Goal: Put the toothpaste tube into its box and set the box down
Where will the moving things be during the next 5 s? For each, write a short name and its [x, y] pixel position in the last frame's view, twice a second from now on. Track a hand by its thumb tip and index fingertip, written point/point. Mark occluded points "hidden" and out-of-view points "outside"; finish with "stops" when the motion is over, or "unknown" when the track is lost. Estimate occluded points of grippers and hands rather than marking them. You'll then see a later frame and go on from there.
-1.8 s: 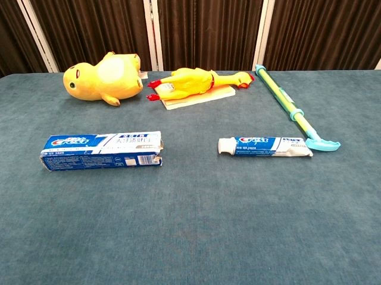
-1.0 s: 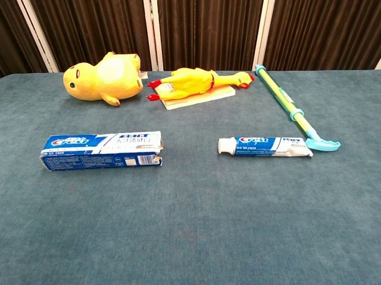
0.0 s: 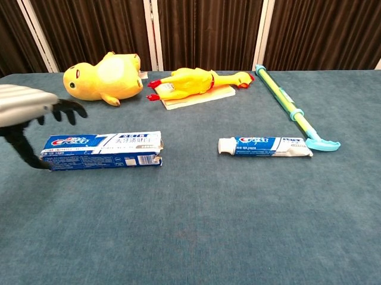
blue and white toothpaste box: [102, 151] [102, 151] [100, 152] [101, 144] [88, 97] [69, 43] [63, 43] [67, 48] [67, 47] [76, 53] [105, 52]
blue and white toothpaste tube: [265, 147] [265, 147] [265, 147] [265, 147] [265, 147] [265, 147] [265, 147] [265, 147] [269, 149] [270, 138] [294, 92]
green and blue toy water pump: [292, 109] [292, 109] [292, 109] [292, 109] [292, 109] [292, 109] [292, 109] [292, 109] [297, 113] [300, 114] [301, 115]
left robot hand: [50, 166]/[85, 116] [77, 162]/[107, 117] [76, 167]/[97, 131] [77, 162]/[95, 128] [64, 121]/[76, 80] [46, 75]/[49, 25] [37, 78]/[39, 23] [41, 82]/[43, 26] [42, 82]/[44, 26] [50, 87]/[54, 32] [78, 87]/[81, 32]
right robot hand: outside outside outside outside outside [357, 157]/[321, 109] [292, 158]/[264, 122] [285, 157]/[263, 131] [291, 159]/[276, 137] [293, 148]/[280, 128] [318, 101]/[306, 78]

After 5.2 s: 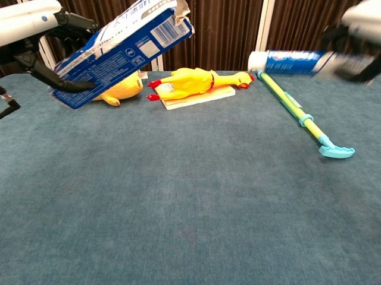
blue and white toothpaste box: [122, 49] [141, 52] [151, 43] [156, 41] [174, 44] [190, 40] [198, 35] [207, 37] [223, 40] [246, 31] [260, 30]
blue and white toothpaste tube: [310, 64] hidden hidden hidden hidden hidden [289, 0] [292, 0] [296, 1] hidden hidden
left robot hand: [94, 85]/[96, 31] [117, 86]/[120, 37] [126, 76]/[128, 29] [130, 72]/[134, 26] [147, 75]/[153, 29] [162, 73]/[167, 26] [170, 71]/[174, 21] [177, 74]/[183, 24] [191, 75]/[201, 25] [211, 68]/[223, 14] [225, 68]/[234, 15]

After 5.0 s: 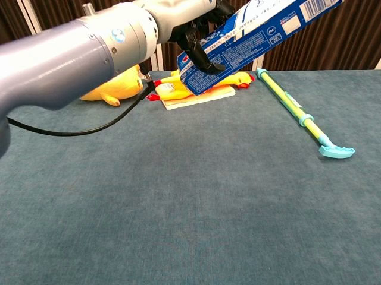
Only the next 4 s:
blue and white toothpaste box: [260, 30] [271, 17] [268, 14] [249, 5] [231, 1] [188, 39] [139, 118] [143, 153] [143, 160]
left robot hand: [225, 68]/[234, 15] [243, 59]/[248, 5] [243, 58]/[245, 4] [235, 40]/[223, 0] [231, 26]/[208, 0] [160, 74]/[157, 23] [115, 147]/[122, 105] [109, 172]/[133, 131] [59, 148]/[88, 91]

